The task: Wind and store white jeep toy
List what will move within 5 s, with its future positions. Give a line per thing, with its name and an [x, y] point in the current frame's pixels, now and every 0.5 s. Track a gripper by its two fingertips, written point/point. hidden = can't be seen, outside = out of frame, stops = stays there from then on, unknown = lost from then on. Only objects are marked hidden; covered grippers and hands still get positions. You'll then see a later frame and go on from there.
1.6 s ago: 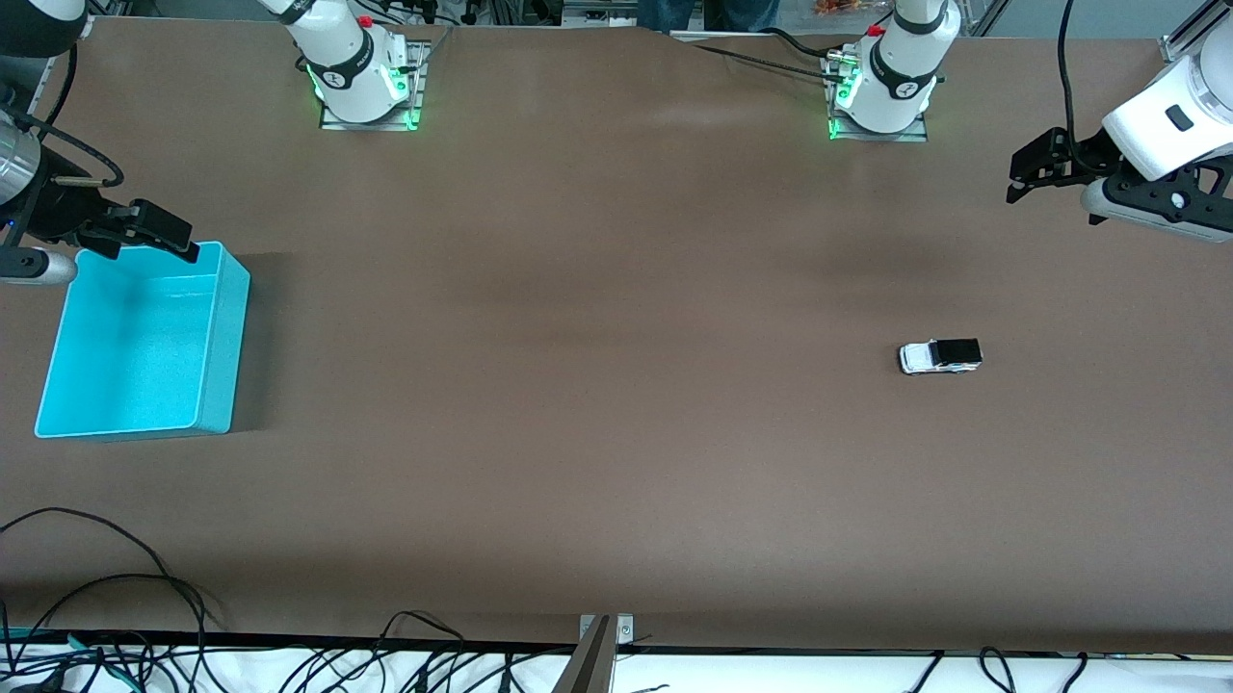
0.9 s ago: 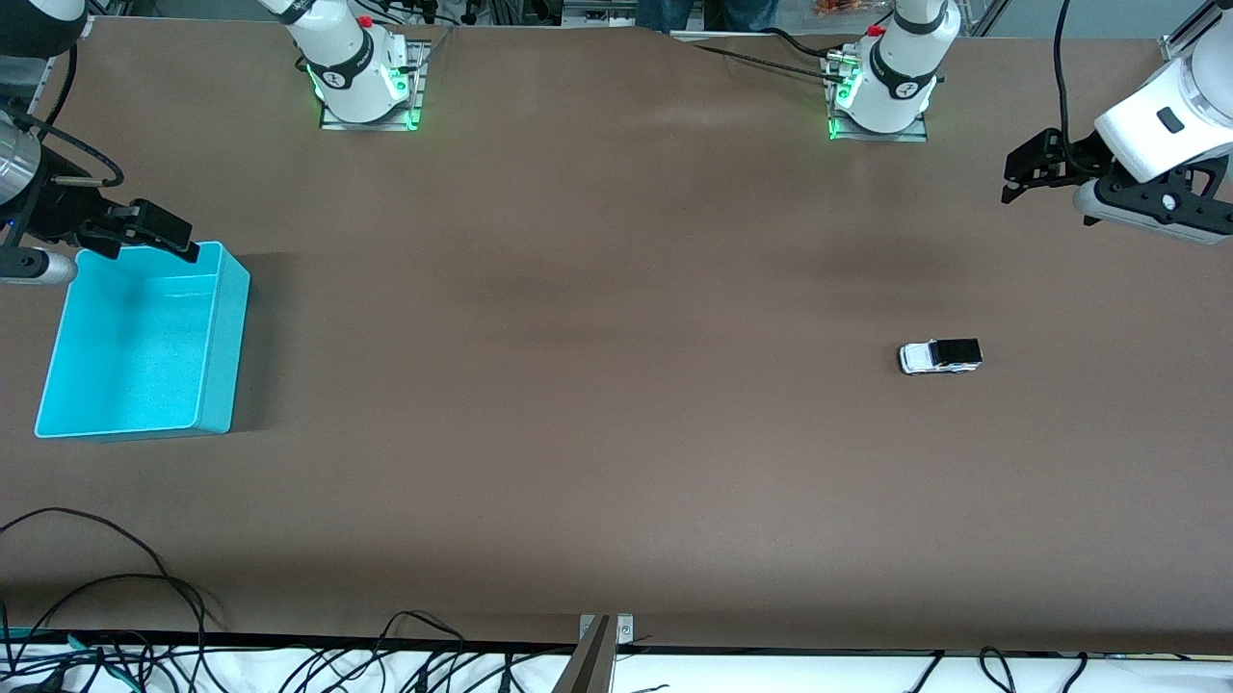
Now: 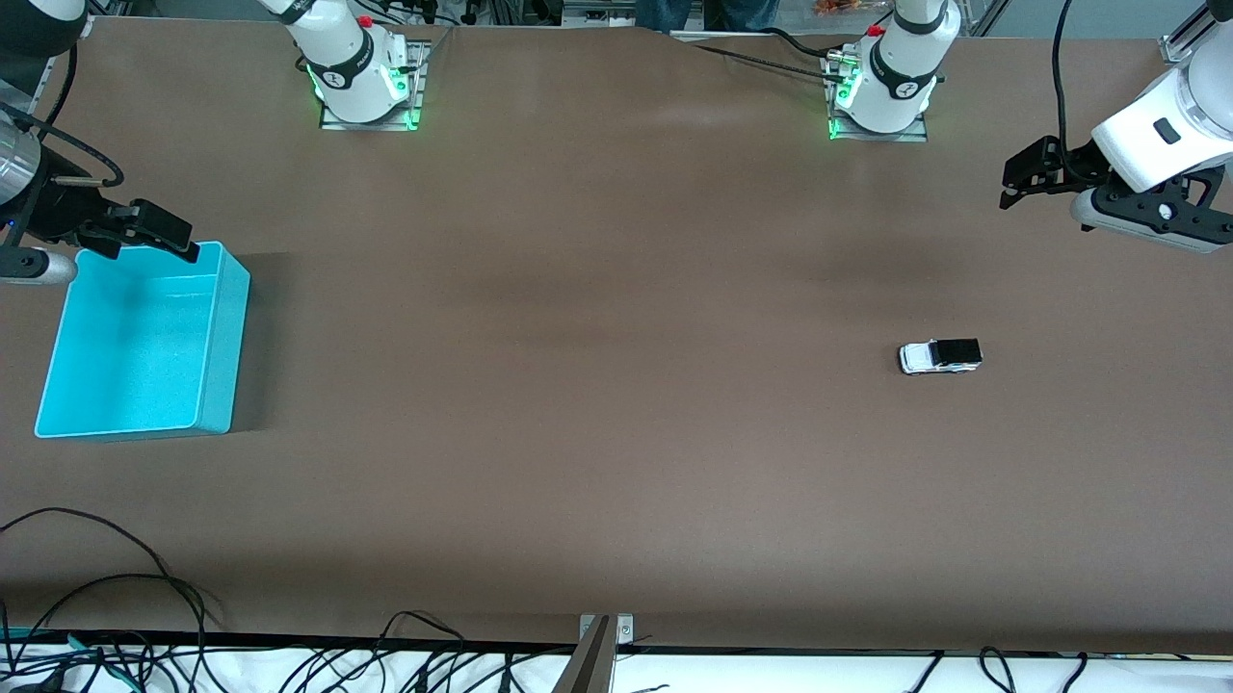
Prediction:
robot's left gripper: [1006, 203]/[1080, 224] [1006, 203]/[1079, 224] [1002, 207]/[1075, 228] [992, 220]/[1062, 240] [984, 239]/[1039, 277] [986, 273]/[1016, 327] [961, 309]/[977, 362] [954, 315]/[964, 364] [946, 330]/[953, 376] [936, 344]/[938, 370] [940, 344]/[942, 369]

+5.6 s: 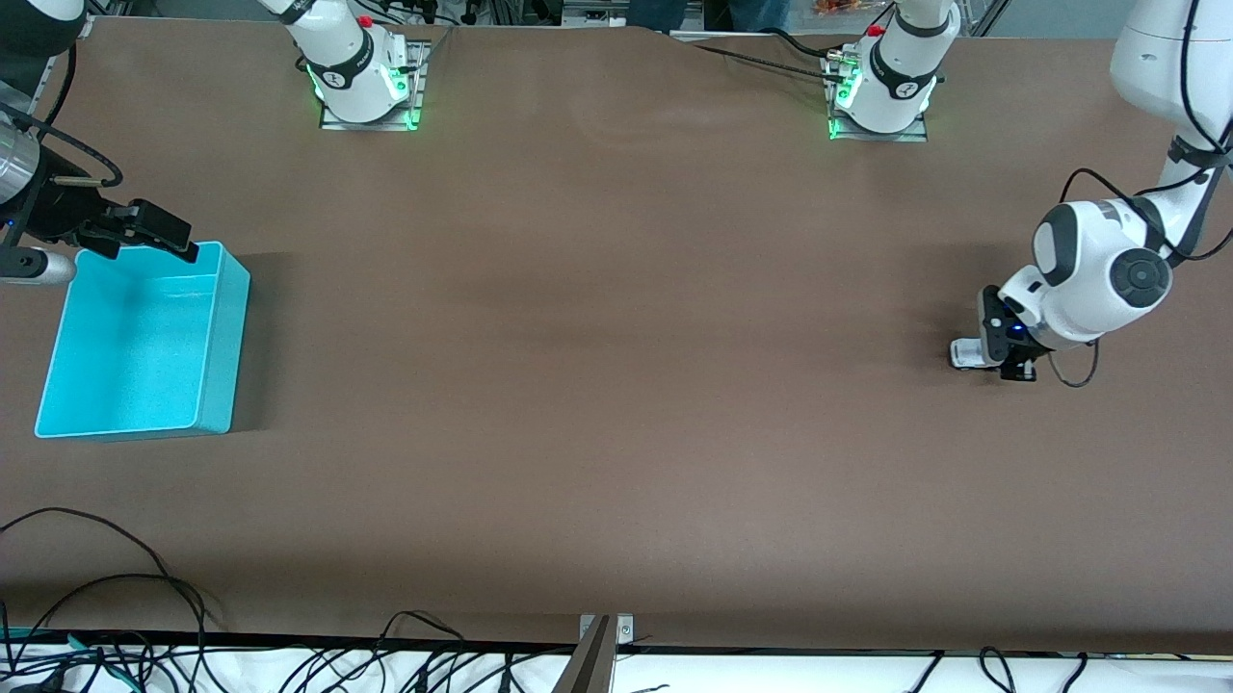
white jeep toy: [990, 354] [1030, 346] [1052, 343] [1050, 341] [1018, 341] [948, 339] [861, 337] [771, 335] [667, 335] [575, 333] [501, 333]
robot's left gripper: [989, 343]/[992, 369] [1030, 335]/[1033, 360] [1053, 333]/[1056, 358] [1062, 328]/[1067, 364] [1085, 312]/[1091, 362] [1076, 292]/[1089, 346] [1044, 271]/[1069, 322] [995, 251]/[1035, 298] [969, 240]/[1024, 282] [972, 253]/[1036, 291] [990, 259]/[1059, 294]
robot's right gripper: [119, 253]/[191, 256] [119, 253]/[191, 256] [119, 253]/[191, 256] [119, 253]/[191, 256] [119, 253]/[191, 256] [119, 253]/[191, 256] [116, 252]/[188, 255] [112, 237]/[186, 240] [120, 235]/[192, 239] [123, 235]/[195, 239] [147, 248]/[219, 242]

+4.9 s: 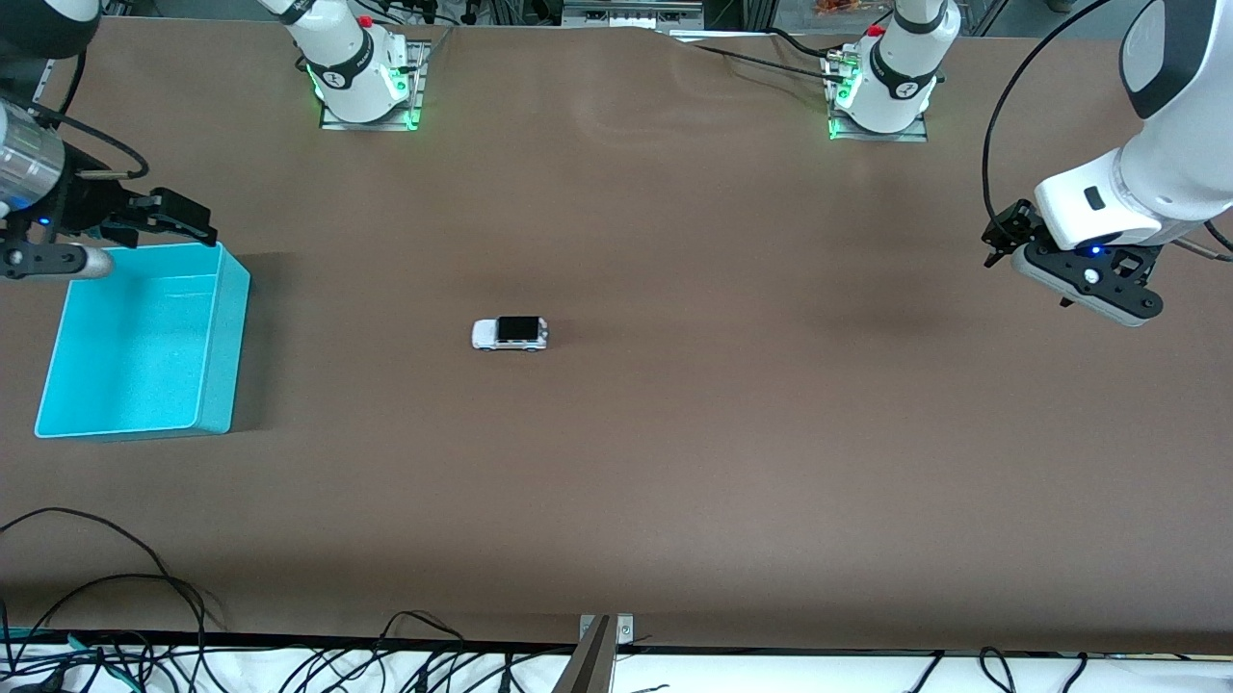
white jeep toy: [509, 333] [470, 333] [468, 333] [468, 333] [468, 333] [468, 333] [466, 328] [463, 332] [412, 337] [310, 321] [196, 296]
robot's left gripper: [992, 262]/[1061, 298] [987, 259]/[1057, 282] [1016, 246]/[1085, 265] [1033, 242]/[1102, 259] [1083, 230]/[1157, 244] [1096, 231]/[1175, 243] [1096, 230]/[1177, 244] [1091, 227]/[1171, 241] stops
robot's right gripper: [139, 242]/[212, 240] [188, 283]/[254, 251] [301, 326]/[337, 270] [408, 353]/[421, 297] [454, 362]/[459, 310] [474, 348]/[474, 299] [468, 342]/[468, 303] [469, 342]/[469, 316] [423, 352]/[426, 324] [301, 331]/[309, 299] [183, 311]/[191, 279]

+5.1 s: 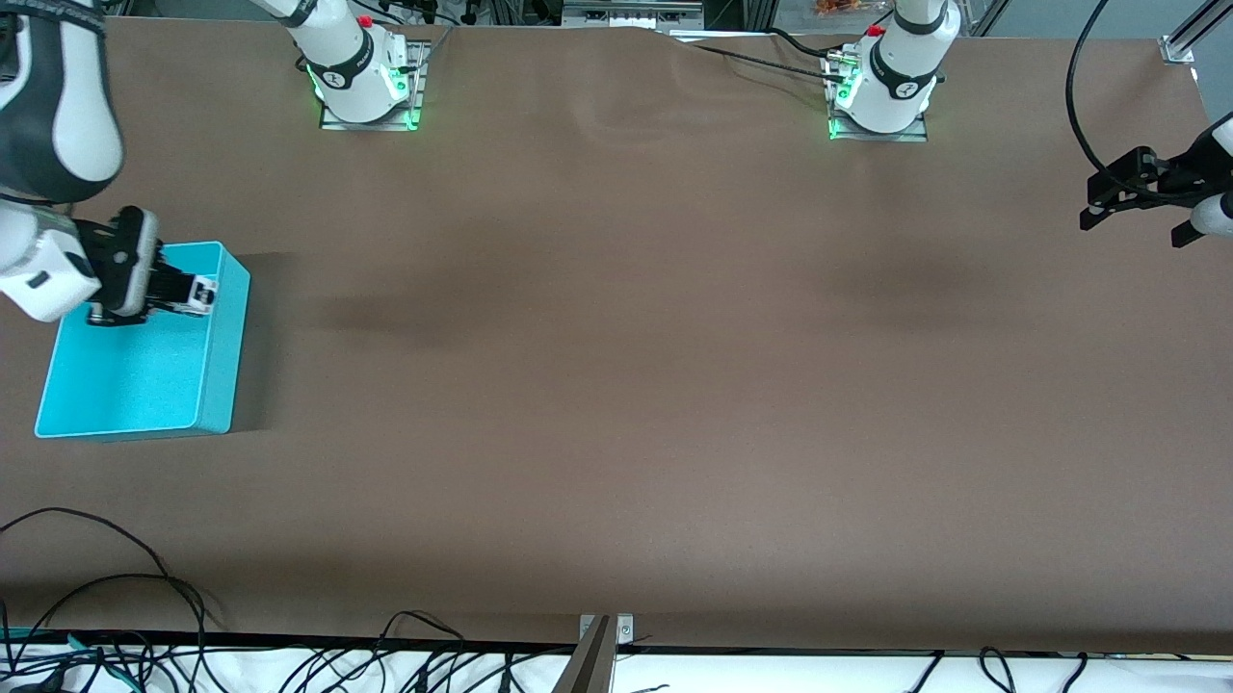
white jeep toy: [173, 291] [132, 284] [133, 291] [151, 302] [160, 306] stops
robot's right gripper: [166, 307]/[173, 275] [115, 291]/[121, 260] [128, 306]/[134, 278] [153, 317]/[158, 291] [158, 317]/[162, 291] [148, 332]/[156, 283] [121, 345]/[130, 288] [101, 335]/[123, 273] [107, 326]/[147, 270] [132, 298]/[197, 259] [136, 265]/[210, 256]

